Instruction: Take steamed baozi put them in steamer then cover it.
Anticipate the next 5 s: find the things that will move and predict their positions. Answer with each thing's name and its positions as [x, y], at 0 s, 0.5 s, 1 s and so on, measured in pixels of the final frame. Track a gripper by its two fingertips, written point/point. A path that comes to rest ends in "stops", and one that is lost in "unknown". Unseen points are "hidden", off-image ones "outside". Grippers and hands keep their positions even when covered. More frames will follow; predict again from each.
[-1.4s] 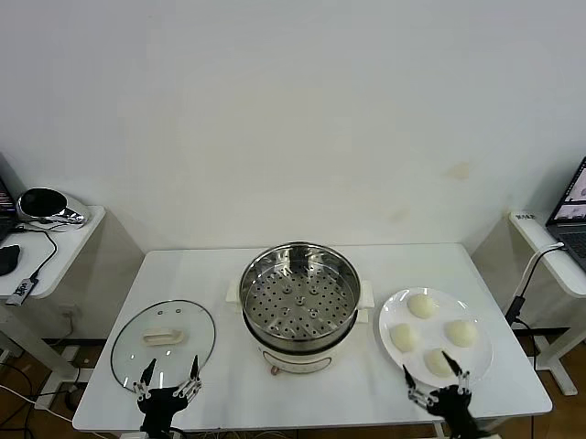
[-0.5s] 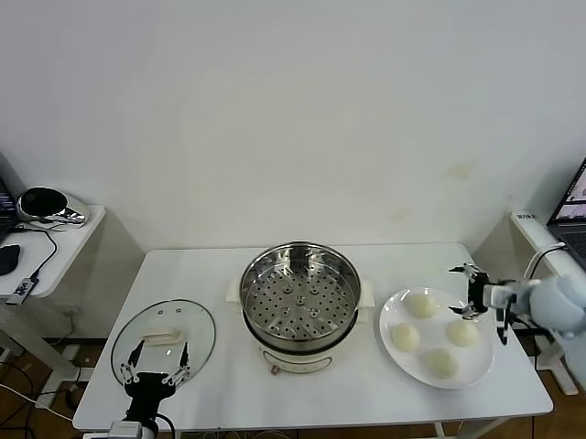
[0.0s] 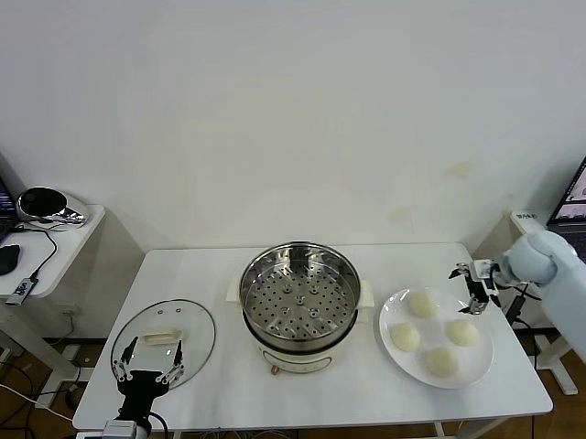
white baozi: [421, 305] [421, 305] [421, 305] [420, 293] [417, 266] [396, 251] [348, 258] [300, 264] [298, 268] stops
robot's left gripper: [138, 335]/[181, 339] [134, 336]/[177, 341] [136, 338]/[180, 342] [137, 337]/[181, 342] [139, 336]/[183, 340] [134, 334]/[178, 338] [125, 330]/[170, 333] [123, 333]/[168, 335] [122, 333]/[168, 335] [126, 324]/[171, 327] [130, 322]/[175, 326]
robot's right gripper: [444, 282]/[453, 313] [426, 286]/[436, 315] [421, 290]/[430, 315] [420, 293]/[427, 313] [419, 257]/[427, 277] [364, 209]/[376, 231] [304, 240]/[324, 255] [289, 261]/[312, 270] [282, 256]/[313, 268] [351, 229]/[373, 258] [417, 273]/[432, 307]

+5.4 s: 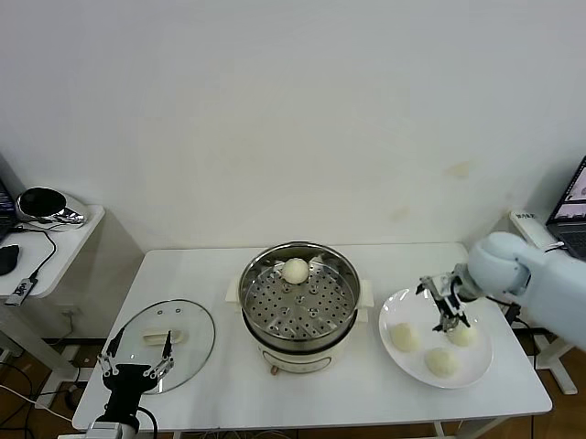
white baozi: [405, 337] [403, 335] [401, 334] [406, 325] [403, 284] [353, 253] [306, 259] [281, 278] [275, 285] [270, 291] [270, 291]
robot's right gripper: [419, 303]/[432, 336] [408, 316]/[419, 348] [400, 322]/[408, 348] [409, 312]/[416, 334] [401, 259]/[407, 283] [333, 233]/[339, 259] [294, 252]/[299, 277] [279, 274]/[281, 297] [274, 276]/[276, 304] [296, 256]/[300, 290] [386, 262]/[396, 297]

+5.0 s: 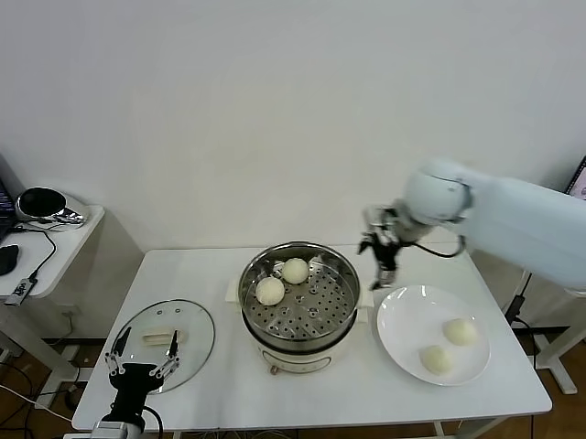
white baozi: [438, 359] [438, 359] [438, 359] [438, 359] [436, 357] [436, 335] [404, 274] [330, 261] [293, 297] [292, 306] [291, 315]
robot's left gripper: [132, 325]/[177, 329] [129, 326]/[174, 330] [128, 331]/[173, 334] [128, 332]/[173, 335] [129, 332]/[174, 335] [131, 330]/[176, 333] [132, 327]/[177, 331] [125, 327]/[171, 329] [121, 328]/[167, 330] stops
robot's right gripper: [386, 262]/[396, 297] [430, 306]/[446, 340] [436, 334]/[453, 368] [434, 338]/[448, 371] [434, 346]/[442, 365] [436, 325]/[442, 342] [401, 253]/[408, 270] [319, 256]/[333, 272] [286, 294]/[305, 303] [279, 312]/[307, 319] [312, 275]/[346, 293]

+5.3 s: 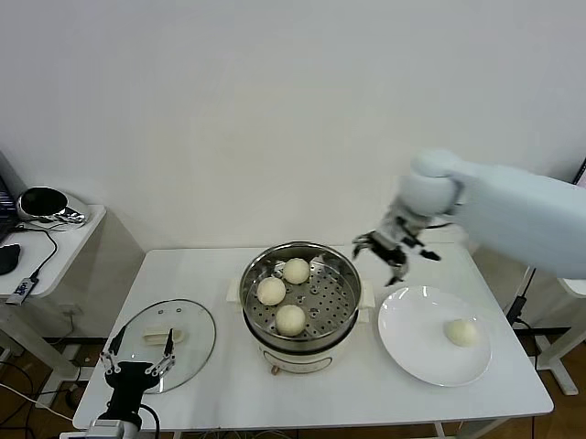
white baozi: [461, 332] [461, 332] [461, 332] [461, 332] [461, 324] [451, 302] [396, 260] [336, 268] [325, 288] [322, 293] [322, 294]
robot's right gripper: [370, 259]/[397, 287] [443, 280]/[457, 314] [464, 307]/[475, 340] [458, 314]/[467, 345] [456, 318]/[462, 341] [451, 288]/[457, 310] [383, 243]/[388, 268] [329, 257]/[334, 283] [323, 278]/[326, 302] [322, 265]/[324, 299] [325, 226]/[314, 263]

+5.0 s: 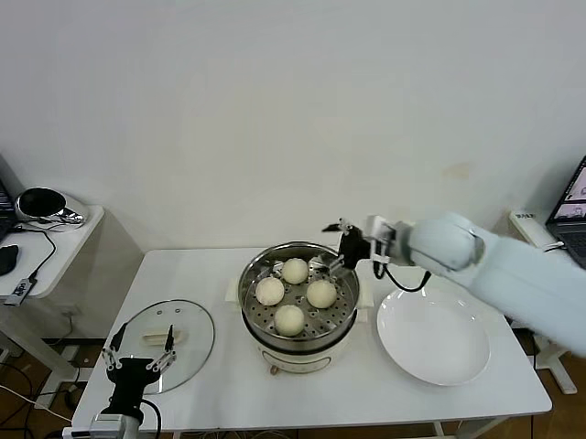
glass lid with cream handle: [163, 346] [163, 346] [163, 346] [163, 346] [163, 346] [163, 346] [155, 343] [142, 325] [153, 288] [224, 276] [268, 281]
robot's left gripper: [128, 321]/[173, 323] [116, 324]/[161, 330] [127, 325]/[150, 346] [147, 319]/[156, 342] [151, 307]/[157, 330] [158, 300]/[163, 319] [154, 307]/[156, 312] [130, 290]/[131, 292] [143, 244]/[144, 247] [219, 232]/[220, 235] [268, 238]/[268, 240]
robot's right gripper: [325, 226]/[314, 263] [371, 198]/[338, 224] [517, 271]/[472, 272] [584, 316]/[534, 306] outside/[550, 321] outside/[550, 328] outside/[540, 327] [575, 335]/[525, 324] [544, 338]/[497, 330] [517, 336]/[472, 330] [507, 336]/[463, 332]

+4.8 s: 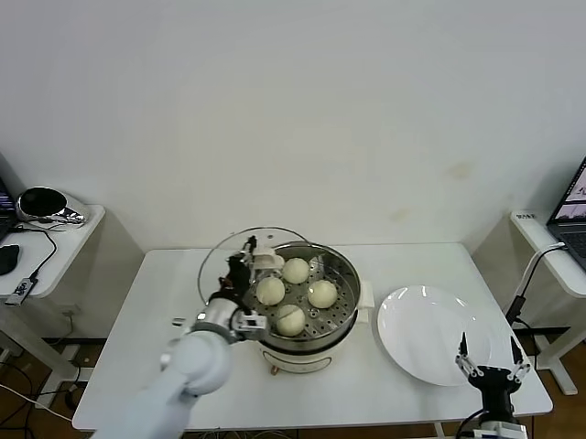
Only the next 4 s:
glass lid with cream handle: [256, 278] [287, 285] [298, 288] stops
robot's left gripper: [253, 233]/[253, 236] [284, 241]/[284, 244] [296, 245]/[296, 248] [300, 248]/[300, 251] [301, 249]/[301, 251] [301, 252]/[301, 255] [296, 248]/[300, 266] [238, 267]/[268, 293] [160, 339]/[202, 343]
robot's right gripper: [509, 335]/[465, 330] [505, 337]/[461, 333] [501, 338]/[457, 334] [499, 339]/[456, 335] [498, 339]/[455, 336] [496, 339]/[453, 336] [494, 338]/[451, 336] [481, 338]/[440, 340] [444, 350]/[406, 356]

